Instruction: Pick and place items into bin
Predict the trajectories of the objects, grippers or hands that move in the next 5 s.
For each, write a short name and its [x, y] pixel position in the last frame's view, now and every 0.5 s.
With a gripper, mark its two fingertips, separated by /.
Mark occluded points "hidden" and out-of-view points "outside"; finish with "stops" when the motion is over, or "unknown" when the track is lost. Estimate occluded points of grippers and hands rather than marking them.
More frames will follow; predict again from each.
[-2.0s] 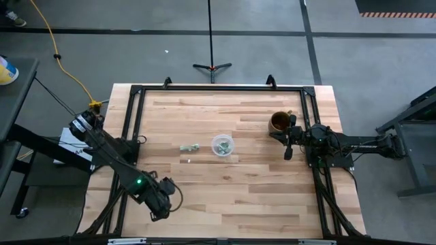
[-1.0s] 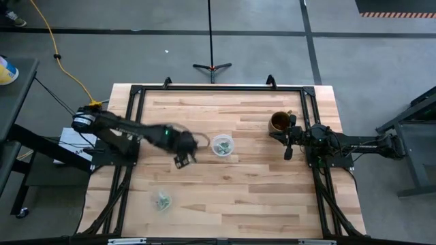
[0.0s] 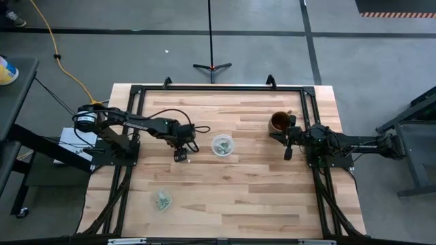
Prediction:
robot's left gripper: [183, 142]/[185, 153] [182, 144]/[182, 147] [175, 165]/[176, 168] [174, 172]/[176, 178] [173, 162]/[176, 175] [173, 166]/[175, 172] [173, 175]/[174, 178] [166, 198]/[166, 202] [171, 159]/[176, 171] [192, 137]/[194, 147] [194, 142]/[196, 151]

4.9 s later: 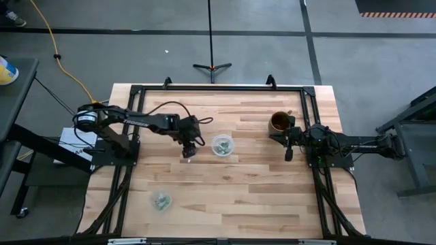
robot's left gripper: [195, 140]/[196, 149] [195, 144]/[196, 150] [207, 140]/[207, 143] [220, 139]/[220, 141] [222, 137]/[223, 145] [207, 132]/[208, 136] [181, 129]/[182, 131] [175, 133]/[175, 134] [175, 137]/[175, 138] stops

